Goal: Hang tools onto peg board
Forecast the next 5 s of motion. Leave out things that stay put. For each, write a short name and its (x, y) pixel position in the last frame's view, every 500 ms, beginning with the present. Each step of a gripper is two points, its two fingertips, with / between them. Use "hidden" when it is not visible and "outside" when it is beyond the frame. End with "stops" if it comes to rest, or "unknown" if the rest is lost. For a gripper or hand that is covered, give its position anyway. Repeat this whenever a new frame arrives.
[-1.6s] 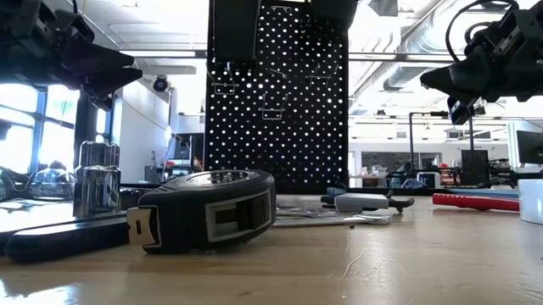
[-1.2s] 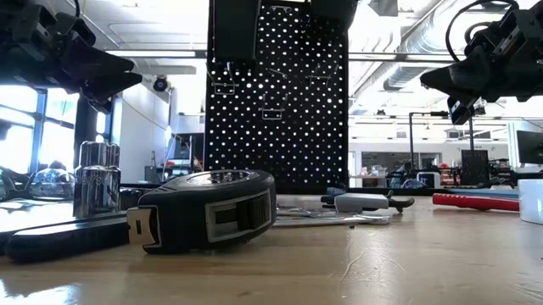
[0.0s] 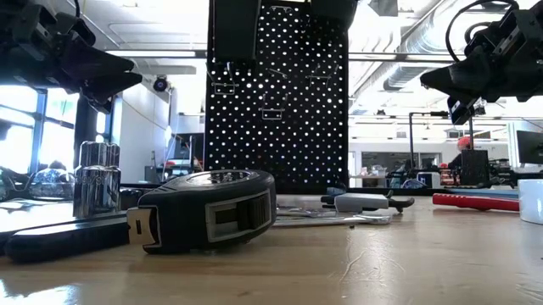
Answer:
robot's right gripper: (421, 87)/(421, 87) (421, 87)/(421, 87) (415, 86)/(415, 86) outside/(420, 11) outside (410, 89)/(387, 109) (375, 206)/(372, 201) (363, 213)/(360, 207) (364, 224)/(360, 216) (352, 191)/(340, 187) (253, 104)/(245, 116)

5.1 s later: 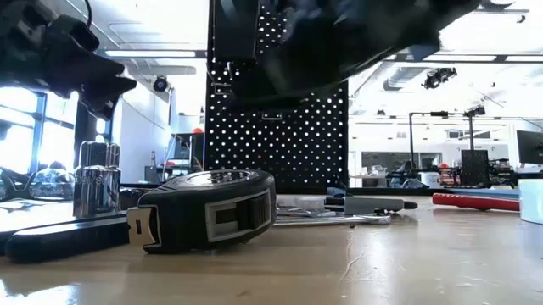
large chrome socket: (98, 180) (91, 181) (87, 181) (94, 157) (103, 121) hidden hidden hidden hidden hidden hidden
black tape measure: (204, 211) (204, 211) (204, 211) (213, 211) (227, 211) stops
black-handled pliers: (75, 236) (75, 236) (77, 236) (88, 237) (100, 239) stops
robot's left gripper: (135, 86)/(124, 74) (117, 100)/(102, 85) (97, 104)/(78, 87) (98, 105)/(78, 88) (109, 106)/(93, 91) (132, 109)/(120, 99) (142, 97)/(133, 90) (143, 113)/(134, 107) stops
robot's right gripper: (221, 111)/(218, 122) (108, 125)/(121, 139) (26, 183)/(62, 186) (35, 195)/(54, 195) (91, 9)/(102, 21) outside outside (303, 5)/(307, 8) (305, 7)/(309, 10) (300, 14)/(305, 17) (301, 13)/(306, 17)

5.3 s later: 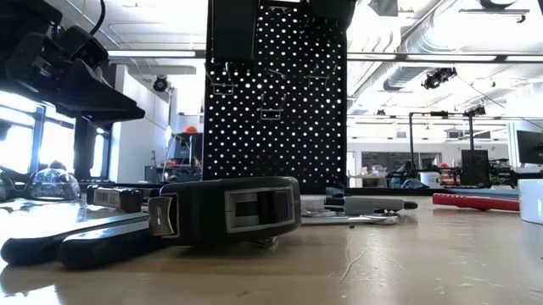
robot's left gripper: (143, 113)/(135, 107) (143, 113)/(135, 106) (143, 112)/(136, 105) (145, 109)/(137, 101) (145, 109)/(137, 102) (144, 109)/(136, 102) (101, 117)/(80, 104) (21, 111)/outside outside outside outside
robot's right gripper: (301, 13)/(306, 16) outside (324, 6)/(326, 10) (321, 24)/(322, 25) (316, 23)/(317, 25) (323, 18)/(325, 19) outside outside outside outside outside

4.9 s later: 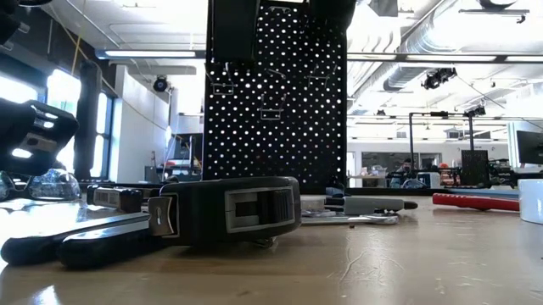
chrome socket wrench: hidden hidden (6, 134) hidden hidden hidden hidden hidden hidden (233, 2) (264, 7)
robot's left gripper: outside outside (41, 134)/outside outside outside outside outside outside outside outside (282, 1)/outside
robot's right gripper: outside outside outside (346, 3)/(343, 11) outside outside (284, 11)/(281, 20) outside outside outside outside

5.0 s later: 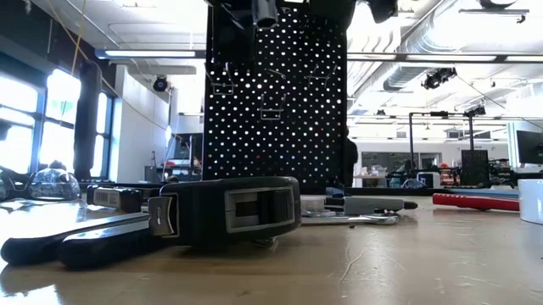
chrome socket wrench: (264, 7) (283, 7) (286, 5) (295, 14) (296, 15) (296, 3) hidden hidden hidden hidden hidden
robot's left gripper: (282, 1)/outside outside outside (312, 6)/outside (312, 8)/outside outside outside outside outside outside outside
robot's right gripper: outside (302, 13)/(299, 26) (293, 7)/(290, 21) (284, 19)/(283, 31) (284, 24)/(284, 35) (286, 7)/(287, 19) outside outside outside outside outside

